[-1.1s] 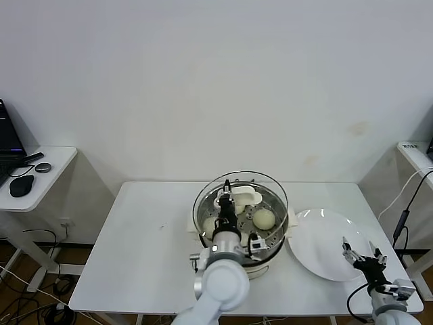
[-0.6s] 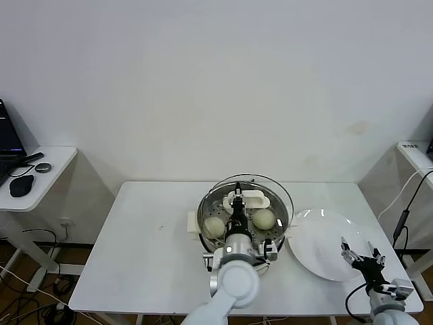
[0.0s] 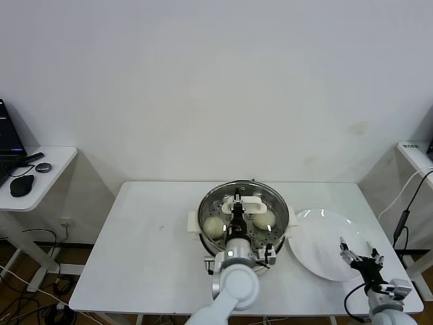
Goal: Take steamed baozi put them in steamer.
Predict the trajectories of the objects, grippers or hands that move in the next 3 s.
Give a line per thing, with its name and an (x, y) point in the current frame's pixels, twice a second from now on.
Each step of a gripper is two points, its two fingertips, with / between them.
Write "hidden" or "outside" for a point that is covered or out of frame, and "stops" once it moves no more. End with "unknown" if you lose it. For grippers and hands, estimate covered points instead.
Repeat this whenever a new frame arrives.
robot's left gripper: (238, 189)/(238, 192) (237, 191)/(237, 193) (237, 193)/(237, 195) (241, 196)/(240, 201) (234, 194)/(238, 212) (173, 188)/(195, 209) (128, 227)/(161, 236)
robot's right gripper: (370, 242)/(345, 236) (371, 242)/(346, 237) (371, 242)/(345, 237) (370, 242)/(345, 237) (368, 242)/(343, 237) (354, 244)/(328, 242) (333, 250)/(307, 250)

